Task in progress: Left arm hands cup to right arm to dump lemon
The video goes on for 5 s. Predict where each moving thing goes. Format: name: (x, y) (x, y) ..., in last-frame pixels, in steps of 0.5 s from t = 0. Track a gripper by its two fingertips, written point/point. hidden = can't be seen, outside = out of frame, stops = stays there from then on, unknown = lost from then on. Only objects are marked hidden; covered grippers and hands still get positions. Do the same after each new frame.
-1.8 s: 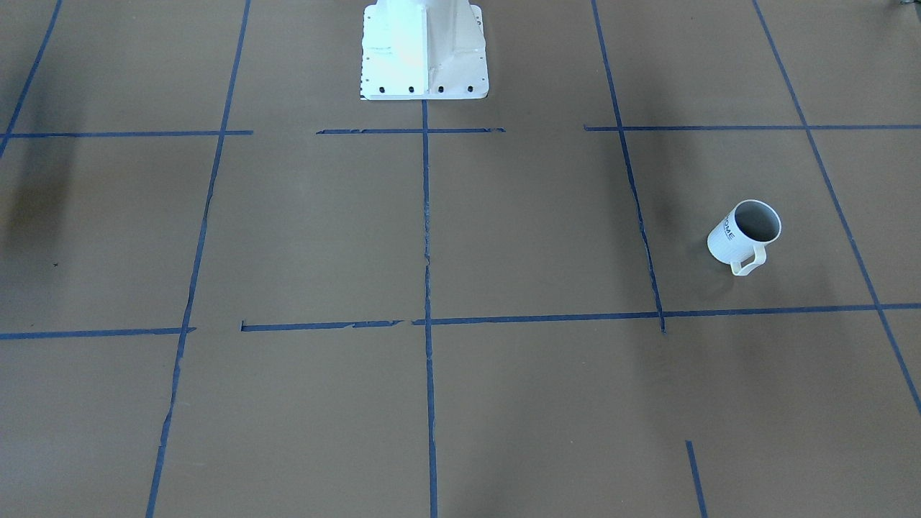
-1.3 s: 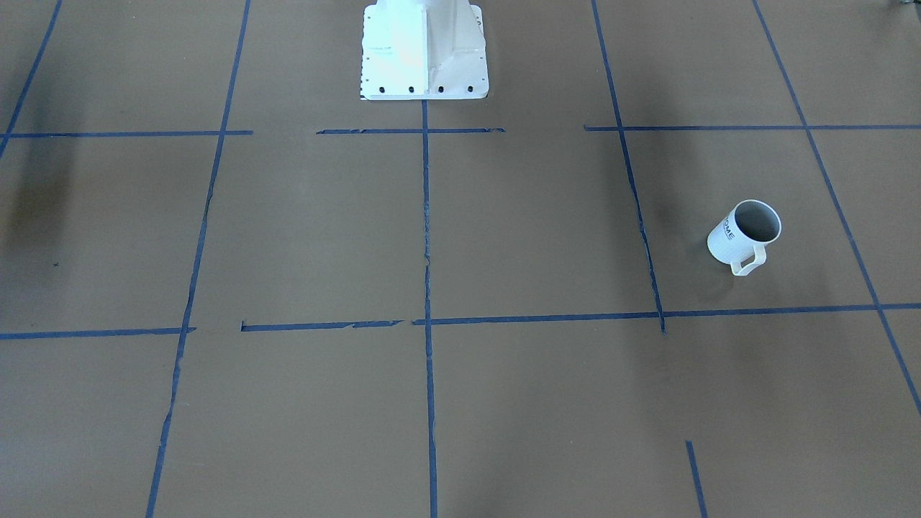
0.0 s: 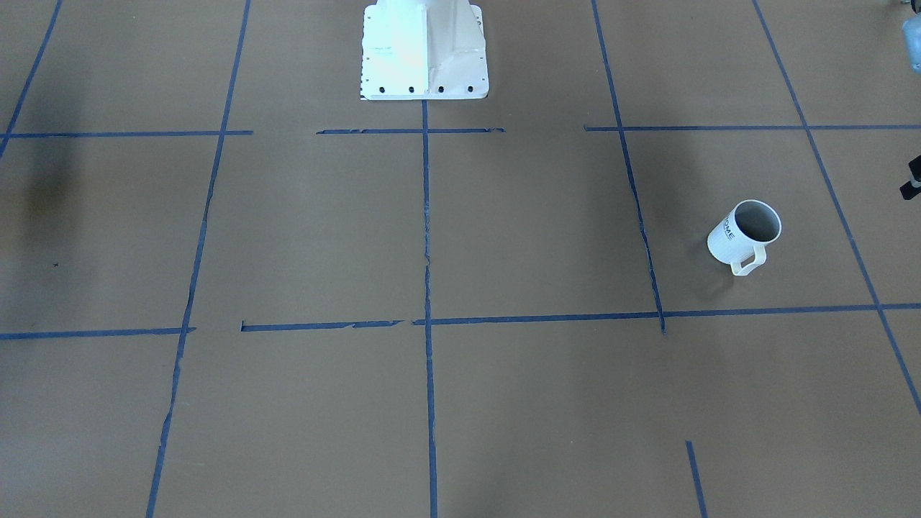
white mug: (744, 235) (744, 235) (744, 235) (744, 235) (744, 235) (739, 232) (735, 228) (720, 227) (670, 238) (620, 248) (565, 254)
robot's left gripper: outside/(914, 194) (882, 212)/(829, 213) (821, 214)/(773, 217) (810, 215)/(762, 219) (787, 225)/(764, 227) (784, 227)/(764, 229) (768, 218)/(766, 219) (759, 217)/(757, 217) (697, 225)/(695, 225) (661, 241)/(659, 241) (620, 250)/(617, 250)
robot's right gripper: outside outside outside outside outside outside outside outside (57, 256)/outside (228, 294)/(164, 317) (358, 269)/(299, 289)

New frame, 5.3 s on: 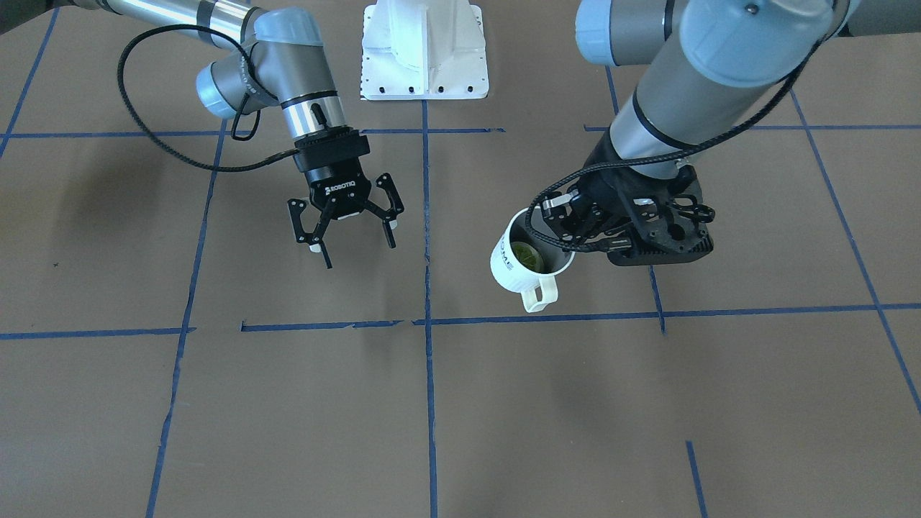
white mug: (531, 258) (490, 255) (450, 252) (447, 246) (444, 242) (440, 239) (438, 237) stops
yellow-green lemon: (525, 258) (486, 255) (447, 252) (444, 246) (441, 242) (438, 239) (437, 236) stops
robot's left gripper: (568, 246)/(565, 247) (505, 245)/(502, 245) (483, 239)/(480, 239) (481, 237)/(478, 237) (477, 231)/(474, 231) (473, 228)/(470, 228) stops
robot's right gripper: (391, 248)/(333, 267) (425, 214)/(367, 229) (461, 195)/(402, 204) (464, 194)/(406, 200) (464, 191)/(405, 200) (459, 200)/(398, 209) (455, 211)/(394, 219) (456, 218)/(395, 227) (467, 223)/(406, 232) (464, 227)/(403, 236) (463, 230)/(401, 239)

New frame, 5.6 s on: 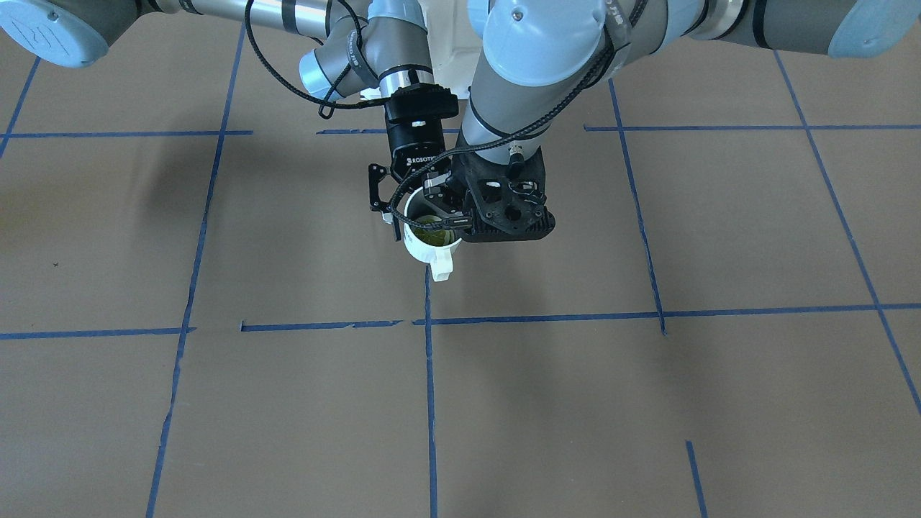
white mug: (435, 230) (436, 230) (437, 229) (437, 229) (436, 229) (395, 236) (344, 245) (251, 241) (126, 227) hidden hidden
yellow-green lemon: (433, 230) (434, 229) (434, 228) (434, 228) (432, 230) (394, 240) (348, 251) hidden hidden hidden hidden
robot's left gripper: (465, 220)/(462, 220) (464, 218)/(461, 219) (466, 219)/(463, 219) (486, 217)/(446, 218) (507, 205)/(440, 206) (592, 218)/(524, 220) (695, 235)/(627, 233) (729, 240)/(661, 237) stops
robot's right gripper: (462, 231)/(401, 241) (461, 233)/(401, 242) (464, 233)/(409, 243) (465, 232)/(411, 242) (462, 233)/(408, 243) (459, 234)/(404, 244) (409, 249)/(355, 265) (278, 253)/(222, 267) (154, 232)/(101, 247) (66, 220)/(35, 236) outside

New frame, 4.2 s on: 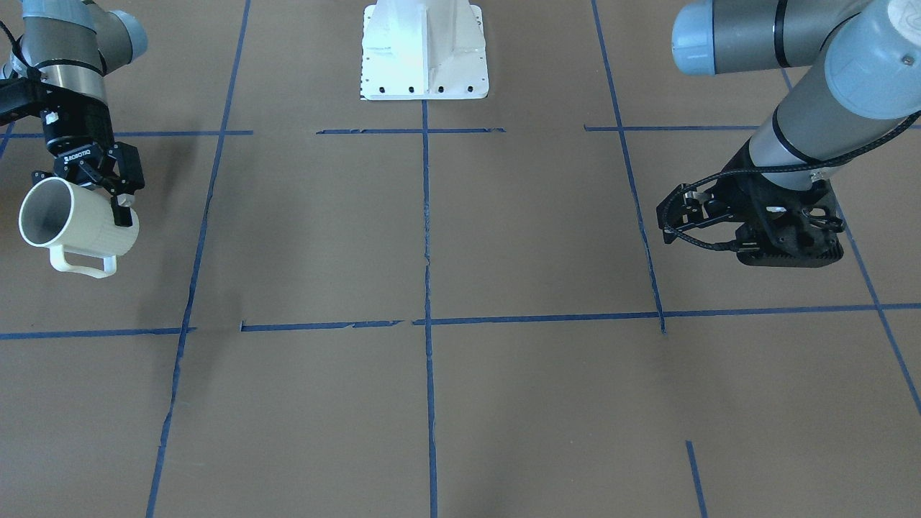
robot's right gripper: (121, 229)/(74, 244) (14, 213)/outside outside outside outside outside outside outside outside outside outside

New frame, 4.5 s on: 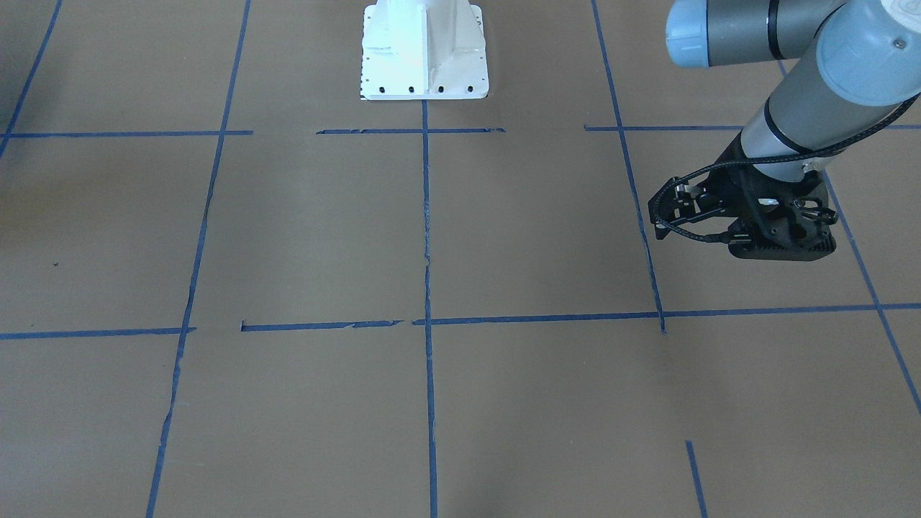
white mug: hidden hidden hidden hidden hidden hidden hidden hidden hidden (281, 300) (386, 272)
robot's left gripper: (730, 237)/(661, 234) (730, 237)/(661, 234) (729, 237)/(661, 234) (729, 236)/(660, 233) (728, 234)/(659, 230) (728, 231)/(659, 227) (728, 230)/(659, 226) (725, 229)/(657, 227) (724, 228)/(655, 226) (720, 228)/(652, 227) (676, 222)/(607, 224)
robot's right gripper: outside outside outside outside outside outside outside outside (145, 320)/(82, 333) (332, 305)/(269, 313) (443, 281)/(387, 287)

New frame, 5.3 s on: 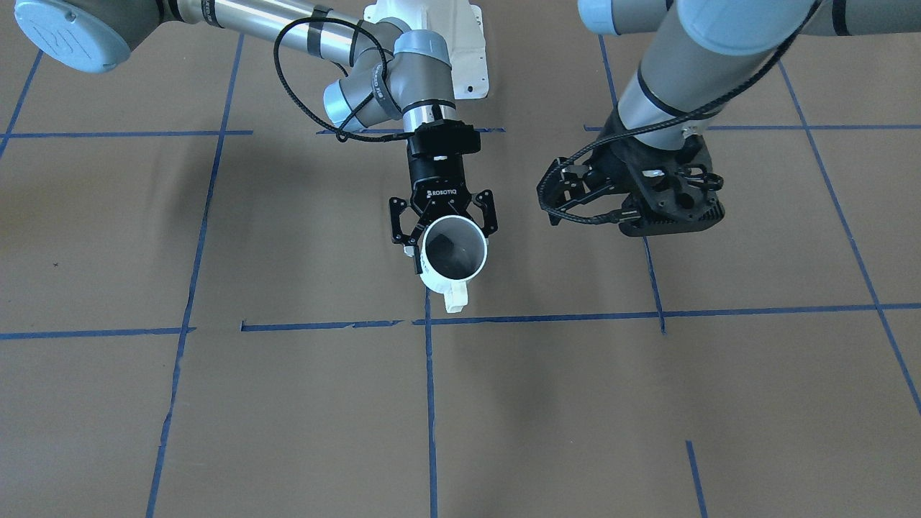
white mug: (452, 255) (458, 248) (463, 241) stops
robot's left gripper: (624, 214)/(556, 220) (557, 204)/(489, 213) (552, 215)/(485, 228) (539, 220)/(474, 234) (532, 222)/(469, 236) (522, 220)/(465, 231) (513, 222)/(470, 230) (494, 228)/(491, 228) stops
robot's right gripper: (475, 268)/(421, 275) (486, 261)/(431, 267) (491, 247)/(437, 254) (492, 245)/(439, 251) (493, 244)/(439, 251) (493, 243)/(439, 250) (491, 244)/(437, 251) (491, 244)/(437, 251) (486, 244)/(427, 251) (473, 243)/(416, 248) (474, 229)/(420, 234)

